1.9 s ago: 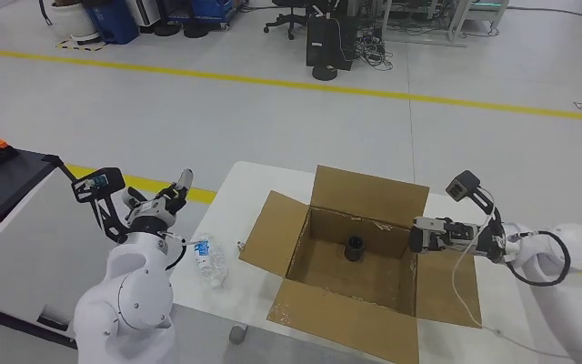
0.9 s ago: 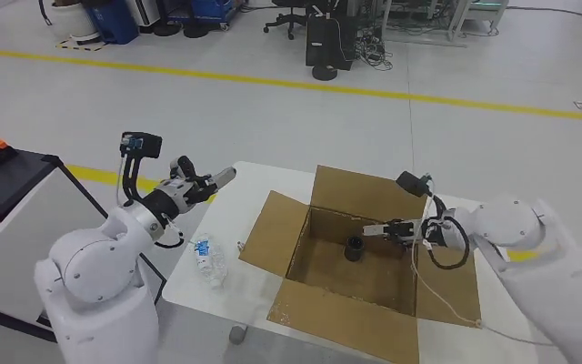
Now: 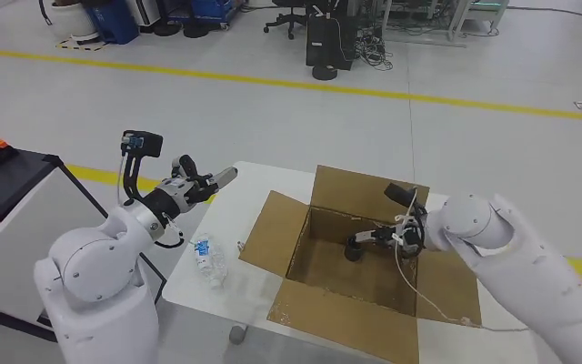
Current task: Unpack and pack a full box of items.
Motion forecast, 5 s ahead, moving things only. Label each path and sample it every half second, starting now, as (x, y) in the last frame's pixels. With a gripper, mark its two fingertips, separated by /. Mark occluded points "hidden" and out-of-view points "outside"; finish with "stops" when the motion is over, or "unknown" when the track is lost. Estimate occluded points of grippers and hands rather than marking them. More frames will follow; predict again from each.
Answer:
right gripper: (354, 238)/(395, 249) (345, 234)/(394, 255) (345, 235)/(391, 260) (337, 232)/(379, 265) (333, 230)/(371, 268) (335, 226)/(380, 257) (335, 234)/(383, 256) (332, 238)/(381, 256) (332, 239)/(380, 256) (332, 242)/(379, 257) (331, 247)/(376, 260)

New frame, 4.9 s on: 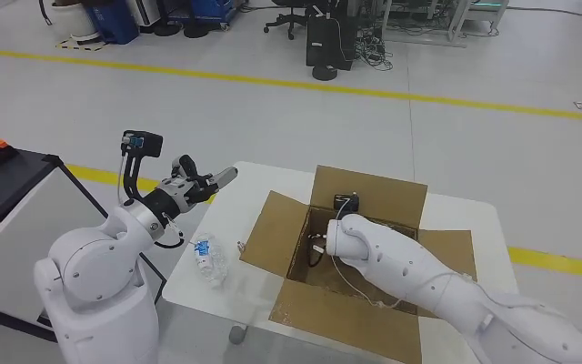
right gripper: (331, 247)/(376, 260) (331, 248)/(375, 260) (337, 247)/(371, 258) (344, 248)/(366, 255) (346, 247)/(366, 254) (346, 246)/(366, 254) (348, 246)/(368, 253) (355, 247)/(375, 255) (363, 248)/(383, 256) (373, 248)/(392, 256) (375, 243)/(394, 251)

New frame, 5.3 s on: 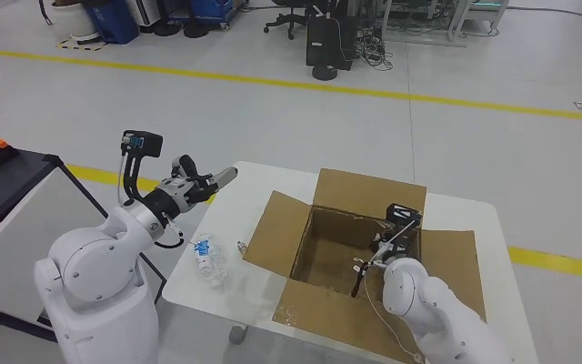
dark cylindrical cup: (387, 241) (410, 235) (439, 229) (486, 232) (525, 240) (530, 251) (522, 257) (518, 259) (521, 258) (529, 255) (528, 260)
right gripper: (377, 237)/(397, 245) (401, 230)/(421, 239) (429, 223)/(450, 234) (475, 224)/(495, 238) (514, 231)/(533, 247) (520, 242)/(538, 258) (512, 249)/(532, 262) (508, 253)/(528, 264) (510, 252)/(531, 263) (518, 249)/(540, 259) (517, 255)/(539, 264)

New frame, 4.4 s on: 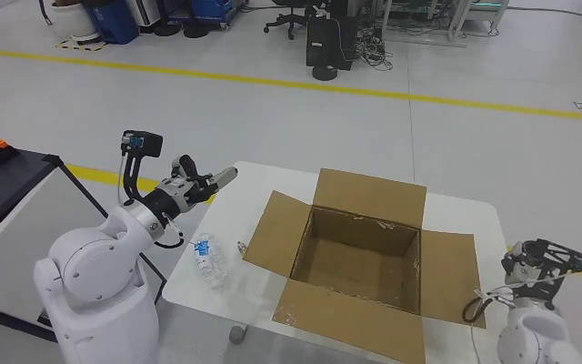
dark cylindrical cup: (529, 254) (528, 259) (527, 264) (532, 270) (515, 269) (500, 268) (489, 271) stops
right gripper: (518, 248)/(540, 258) (517, 253)/(540, 263) (516, 259)/(539, 268) (520, 266)/(545, 274) (505, 264)/(528, 272) (491, 263)/(511, 272) (481, 266)/(501, 274) (478, 268)/(498, 276) (479, 269)/(506, 278) (495, 271)/(540, 286) (532, 278)/(560, 286)

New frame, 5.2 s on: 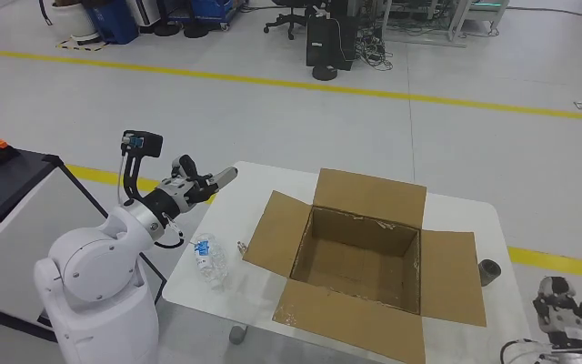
right gripper: (547, 281)/(567, 286) (544, 278)/(573, 287) (541, 274)/(578, 288) (538, 272)/(580, 289) (531, 274)/(572, 290) (525, 276)/(563, 291) (522, 275)/(550, 292) (518, 275)/(537, 294) (509, 272)/(548, 294) (498, 268)/(566, 295) (495, 265)/(560, 295)

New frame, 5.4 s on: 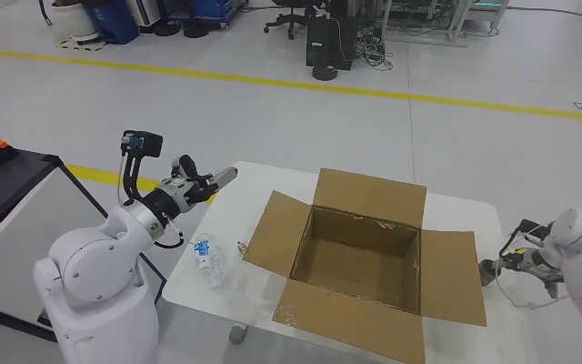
dark cylindrical cup: (486, 272) (486, 272) (492, 272) (498, 273) (498, 275) (492, 278) stops
right gripper: (492, 265)/(555, 297) (490, 265)/(547, 297) (492, 265)/(532, 290) (494, 265)/(517, 283) (493, 267)/(507, 281) (505, 266)/(512, 283) (519, 265)/(522, 282) (528, 276)/(531, 289) (528, 281)/(537, 292) (526, 283)/(544, 292) (524, 286)/(551, 293)

